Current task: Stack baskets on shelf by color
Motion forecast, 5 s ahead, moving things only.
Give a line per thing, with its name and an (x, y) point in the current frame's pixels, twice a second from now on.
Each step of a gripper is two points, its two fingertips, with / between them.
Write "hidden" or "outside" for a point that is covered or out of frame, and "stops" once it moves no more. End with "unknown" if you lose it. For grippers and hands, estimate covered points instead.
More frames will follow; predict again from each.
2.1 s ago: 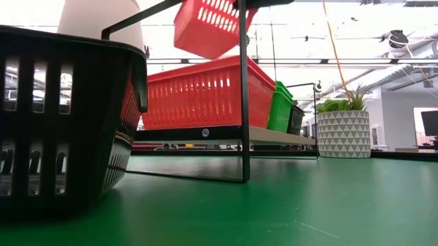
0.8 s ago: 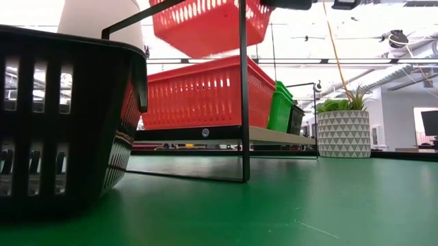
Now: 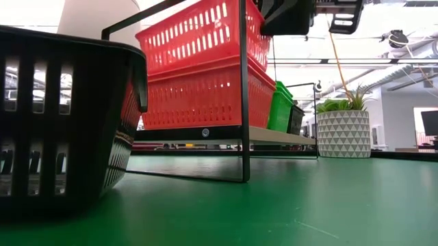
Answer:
red plastic basket: (205, 45) (208, 62) (211, 79) (213, 86) (212, 86) (211, 87) stops
black plastic basket: (63, 120) (63, 120) (63, 120) (63, 120) (63, 120) (63, 120) (63, 120) (61, 117) (59, 110) hidden hidden
robot's right gripper: (261, 32)/(259, 32) (270, 56)/(269, 56) (270, 50)/(256, 50) (289, 51)/(279, 55) (287, 77)/(287, 78) (278, 75)/(277, 75) (297, 18)/(297, 18) (313, 12)/(313, 12) (313, 11)/(313, 11) outside outside

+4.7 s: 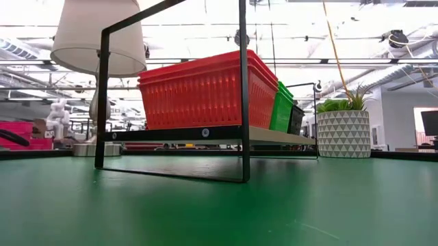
black plastic basket: hidden hidden hidden hidden hidden hidden hidden (265, 10) (270, 52) (276, 90) (277, 106)
robot's right gripper: outside outside outside outside outside outside outside outside (286, 35)/(286, 34) (293, 81)/(293, 80) (298, 96)/(295, 95)

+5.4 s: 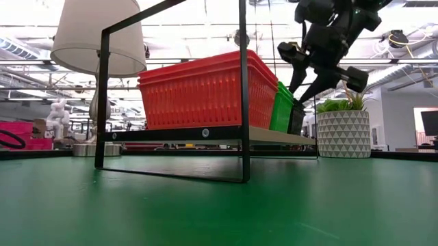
robot's left gripper: outside (167, 11)/(166, 10) (162, 2)/outside (147, 37)/(147, 37) (140, 59)/(140, 59) (131, 51)/(131, 51) (111, 34)/(111, 34) (101, 41)/(100, 41) (97, 48)/(97, 48) stops
robot's right gripper: (299, 101)/(289, 96) (302, 53)/(296, 51) (312, 39)/(309, 41) (312, 56)/(312, 56) (327, 58)/(327, 58) (337, 49)/(337, 49) (355, 41)/(355, 41) (356, 41)/(356, 41) (359, 49)/(359, 49) (355, 56)/(355, 56) (355, 56)/(355, 56)

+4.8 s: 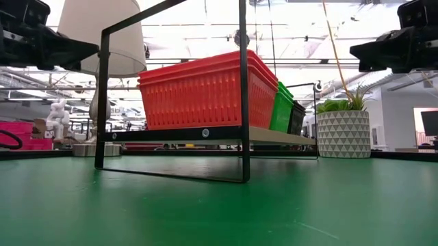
robot's left gripper: (97, 49)/(97, 49) (96, 50)/(96, 50) (100, 58)/(99, 58) stops

